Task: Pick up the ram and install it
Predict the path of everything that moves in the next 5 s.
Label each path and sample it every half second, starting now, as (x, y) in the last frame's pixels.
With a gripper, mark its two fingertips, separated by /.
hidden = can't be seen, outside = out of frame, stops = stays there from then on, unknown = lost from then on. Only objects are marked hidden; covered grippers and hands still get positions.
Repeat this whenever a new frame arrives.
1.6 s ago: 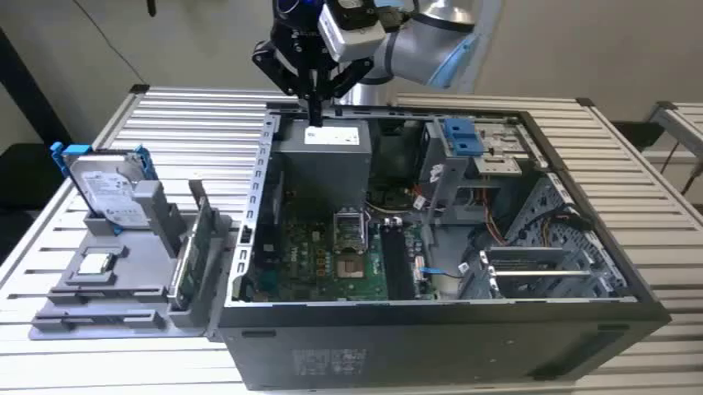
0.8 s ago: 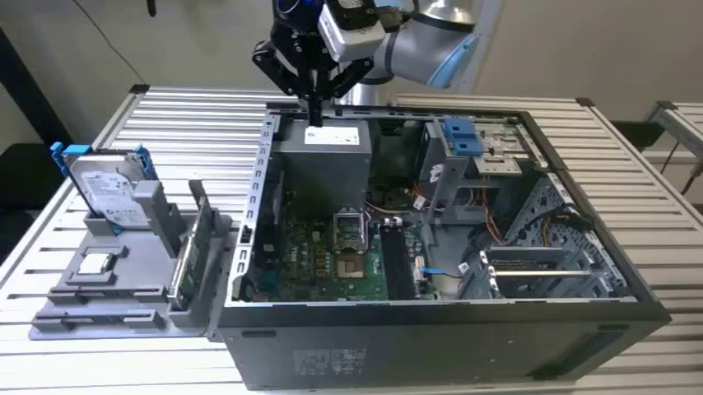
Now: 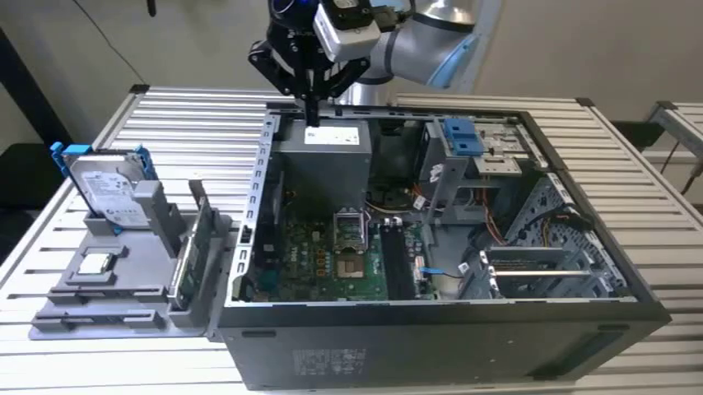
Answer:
gripper: (313, 124)/(313, 124) (307, 124)/(307, 124) (298, 124)/(298, 124) (289, 124)/(289, 124) (280, 125)/(279, 125) (271, 125)/(270, 125) (263, 125)/(262, 125) (252, 125)/(251, 125) (239, 126)/(239, 126) (226, 127)/(226, 127) (215, 130)/(214, 130)

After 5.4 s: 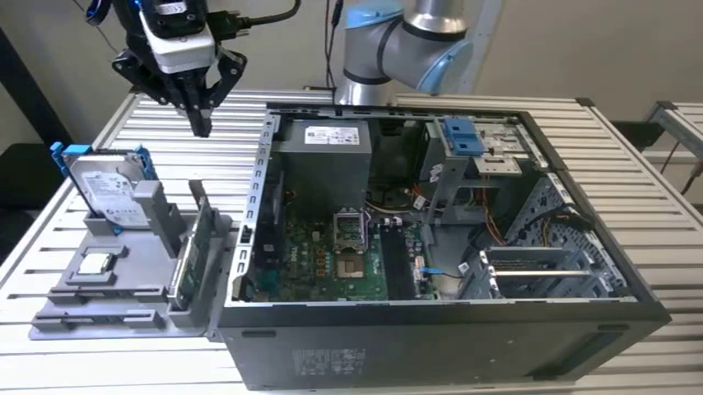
gripper: (206, 135)/(205, 134) (197, 139)/(196, 139) (184, 143)/(184, 143) (166, 146)/(166, 146) (149, 148)/(149, 148) (132, 148)/(132, 148) (117, 149)/(117, 149) (104, 149)/(103, 149) (91, 150)/(90, 150) (79, 150)/(79, 150) (77, 150)/(76, 150)

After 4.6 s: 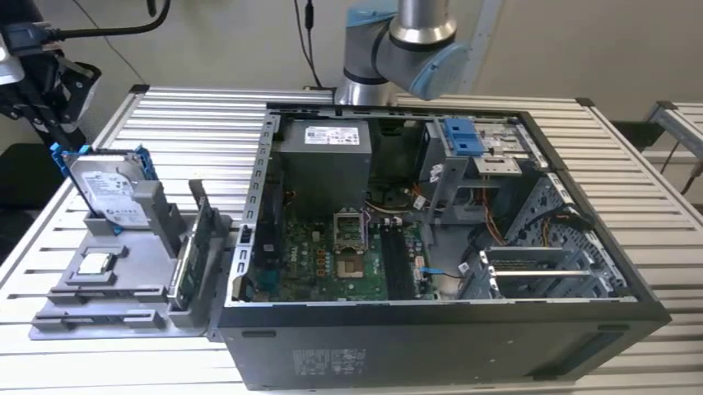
gripper: (78, 150)/(77, 150) (77, 150)/(76, 150) (74, 155)/(73, 155) (71, 161)/(70, 161) (66, 168)/(66, 168) (61, 176)/(61, 176) (55, 185)/(55, 185) (50, 194)/(49, 194) (46, 202)/(45, 202) (40, 212)/(39, 212) (34, 222)/(34, 222)

